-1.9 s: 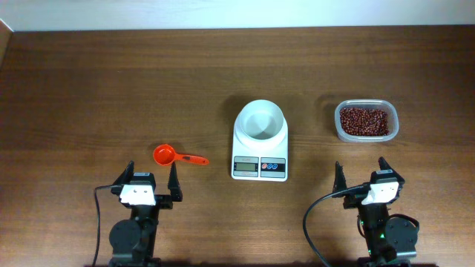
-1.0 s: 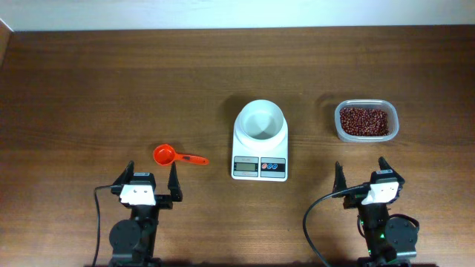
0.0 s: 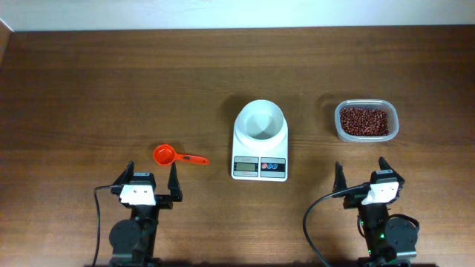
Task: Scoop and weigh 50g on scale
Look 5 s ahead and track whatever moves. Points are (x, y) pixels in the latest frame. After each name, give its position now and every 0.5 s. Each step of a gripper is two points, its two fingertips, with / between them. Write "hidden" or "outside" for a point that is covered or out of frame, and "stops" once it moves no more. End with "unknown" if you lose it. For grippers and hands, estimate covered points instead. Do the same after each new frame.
orange measuring scoop: (178, 156) (178, 156) (178, 156) (178, 156) (178, 156) (178, 156) (178, 156) (179, 156) (180, 155) (177, 147) (189, 146)
robot's left gripper: (134, 162)/(173, 163) (134, 162)/(173, 163) (131, 155)/(172, 158) (133, 131)/(175, 135) (145, 137)/(184, 139) (135, 152)/(168, 134) (136, 157)/(161, 141) (155, 163)/(164, 155) (161, 161)/(161, 161) (155, 150)/(155, 150) (170, 155)/(170, 155)

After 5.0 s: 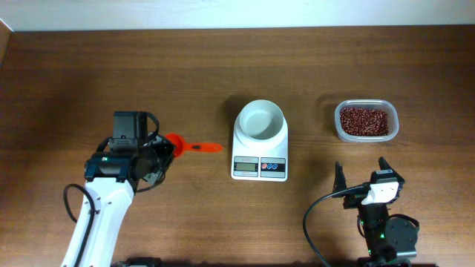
orange measuring scoop: (189, 146) (190, 148) (192, 151) (199, 154) (207, 156) (207, 165) (226, 178) (227, 179) (228, 180) (229, 185) (234, 177)
robot's left gripper: (170, 155)/(170, 155) (173, 159)/(173, 159) (173, 159)/(173, 159) (183, 159)/(183, 159) (187, 159)/(187, 159) (188, 169)/(188, 169) (204, 181)/(204, 181) (204, 181)/(204, 181) (206, 182)/(206, 182) (198, 189)/(213, 176) (193, 176)/(221, 163)
robot's right gripper: (338, 163)/(378, 159) (308, 183)/(322, 175) (297, 168)/(309, 169) (292, 172)/(301, 174) (293, 168)/(301, 169) (240, 176)/(248, 170) (230, 180)/(237, 177) (231, 180)/(234, 179) (232, 181)/(234, 181) (232, 183)/(233, 183) (238, 177)/(238, 177)

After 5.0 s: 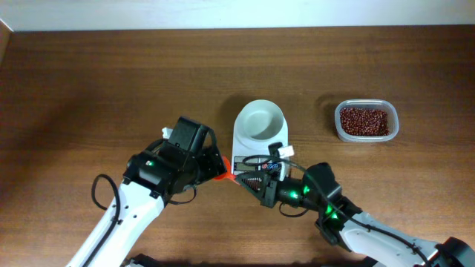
orange measuring scoop: (234, 177) (265, 170) (296, 166) (325, 171) (337, 174) stops
robot's left gripper: (193, 176)/(221, 163) (197, 169)/(230, 160) (187, 164)/(223, 153) (190, 161)/(221, 151) (244, 160)/(244, 160) (265, 166)/(265, 166) (266, 164)/(266, 164) (267, 164)/(267, 164) (265, 165)/(265, 165) (265, 165)/(265, 165) (257, 173)/(257, 173)
robot's right gripper: (238, 177)/(238, 177) (264, 166)/(264, 166) (307, 170)/(307, 170) (342, 178)/(342, 178) stops

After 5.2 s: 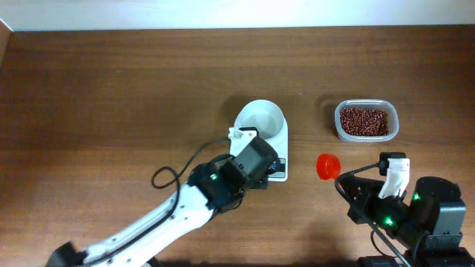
orange measuring scoop: (337, 174) (341, 146) (337, 153) (335, 162) (335, 164) (336, 166) (336, 167) (336, 167) (336, 167) (336, 167) (337, 172)
robot's left gripper: (254, 166)/(254, 166) (193, 130)/(194, 130) (177, 114)/(217, 121) (200, 117)/(234, 142) (199, 122)/(230, 150) (213, 139)/(234, 176) (205, 139)/(226, 175) (204, 143)/(225, 179) (203, 145)/(224, 181) (200, 143)/(219, 178) (200, 143)/(220, 179)
robot's right gripper: (343, 178)/(343, 178) (345, 150)/(345, 150) (340, 154)/(340, 154) (339, 162)/(339, 162) (339, 164)/(339, 164) (339, 166)/(339, 166) (339, 167)/(339, 167) (339, 167)/(339, 167) (339, 167)/(339, 167) (339, 167)/(339, 167) (339, 171)/(339, 171)

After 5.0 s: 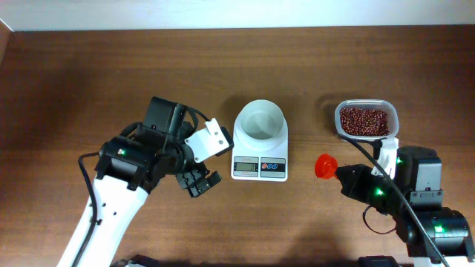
orange measuring scoop: (337, 172) (337, 173) (338, 177) (349, 156) (370, 148) (369, 143) (376, 127) (386, 115) (383, 118) (384, 121) (386, 122)
robot's right gripper: (339, 171)/(339, 171) (339, 173)/(339, 173) (338, 174)/(338, 174) (358, 149)/(359, 149) (368, 146)/(369, 146) (369, 142)/(369, 142) (368, 123)/(369, 123) (381, 110)/(381, 110) (383, 112)/(383, 112) (384, 118)/(385, 118) (381, 124)/(382, 124)

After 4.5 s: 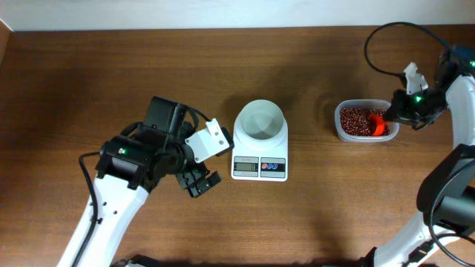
orange measuring scoop: (384, 121) (386, 122) (386, 121) (384, 116) (382, 111) (343, 113) (296, 115) (277, 114) (279, 112) stops
robot's right gripper: (384, 118)/(385, 118) (381, 124)/(382, 124) (395, 121)/(395, 121) (401, 120)/(401, 120) (397, 113)/(397, 113) (325, 107)/(325, 107) (286, 111)/(286, 111) stops

